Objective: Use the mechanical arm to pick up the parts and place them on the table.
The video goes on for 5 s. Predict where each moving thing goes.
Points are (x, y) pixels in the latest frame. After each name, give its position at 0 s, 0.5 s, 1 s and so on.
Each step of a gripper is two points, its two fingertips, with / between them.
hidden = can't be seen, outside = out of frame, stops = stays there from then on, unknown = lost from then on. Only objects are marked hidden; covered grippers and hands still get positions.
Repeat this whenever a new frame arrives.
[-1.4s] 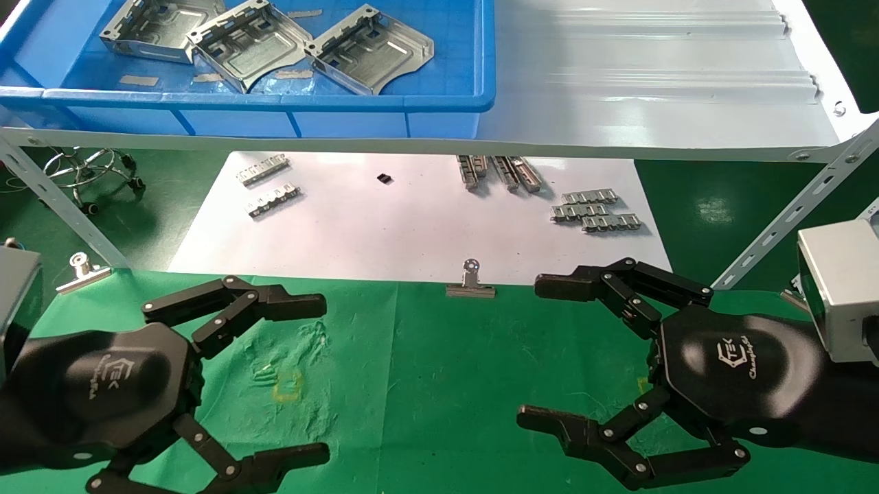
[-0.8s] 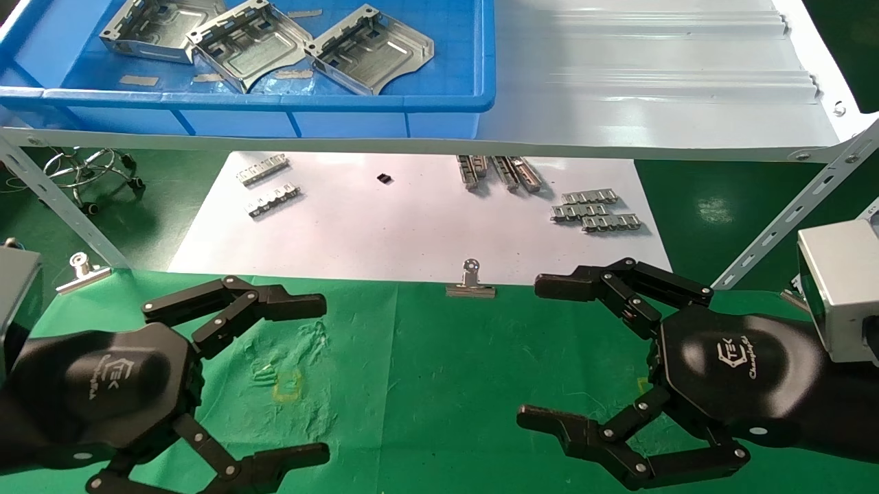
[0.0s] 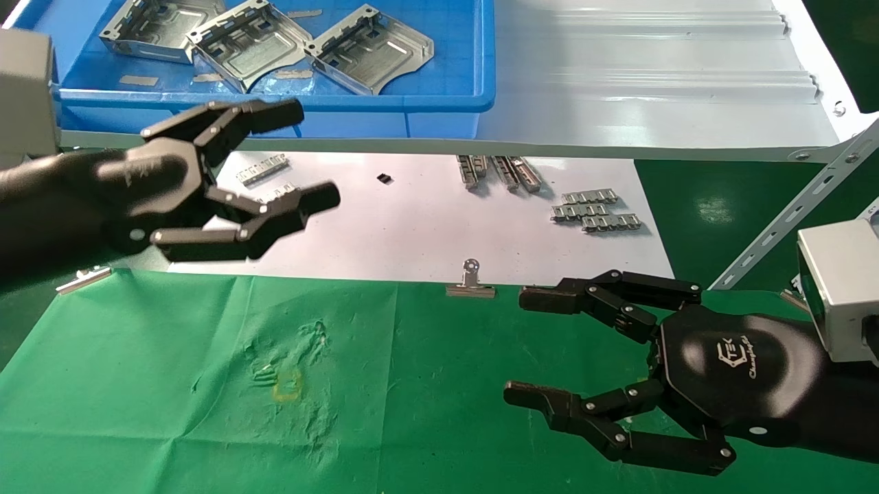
silver metal bracket: (251, 45) (251, 45) (252, 45) (254, 45) (255, 45) (264, 46) (256, 19) (256, 12) (265, 137) (267, 312) (268, 402)
robot's left gripper: (314, 195)/(285, 124) (291, 54)/(248, 8) (257, 30)/outside (252, 47)/(204, 7) (246, 49)/(207, 18) (240, 45)/(221, 29) (219, 15)/(211, 9) outside (243, 107)/(240, 95) (255, 301)/(257, 291) (264, 382)/(267, 373)
robot's right gripper: (473, 401)/(485, 305) (465, 370)/(471, 327) (465, 353)/(466, 342) stops

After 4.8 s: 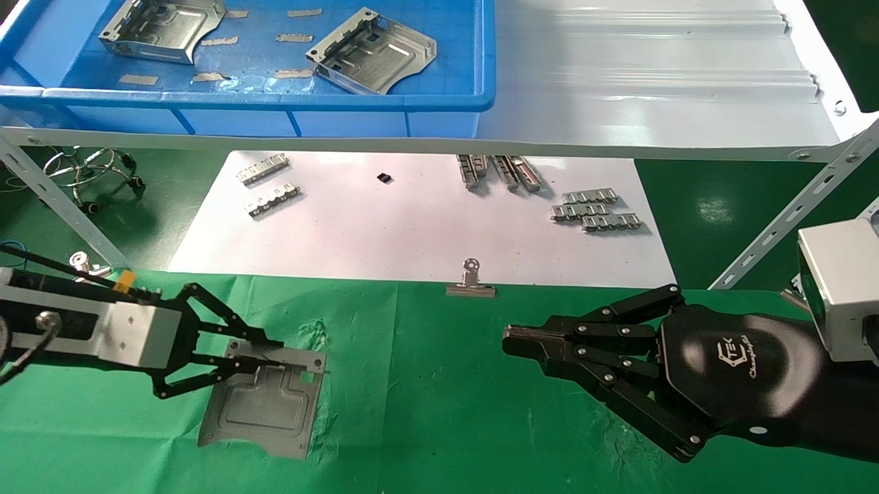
robot's left gripper: (260, 365)/(263, 356) (268, 379)/(270, 371) (271, 377)/(273, 370) (269, 381)/(272, 370) (263, 386)/(271, 357) (261, 380)/(270, 328) (272, 387)/(280, 322) (296, 388)/(299, 317) (313, 386)/(311, 310) (314, 394)/(310, 308) (303, 429)/(304, 323)
robot's right gripper: (465, 351)/(466, 344) (465, 351)/(466, 344) (465, 351)/(466, 344) (465, 351)/(466, 344) (465, 351)/(466, 344) (465, 351)/(466, 344) (465, 351)/(466, 344) (465, 352)/(466, 343) (465, 367)/(470, 330) (472, 397)/(483, 307) (481, 416)/(494, 296)

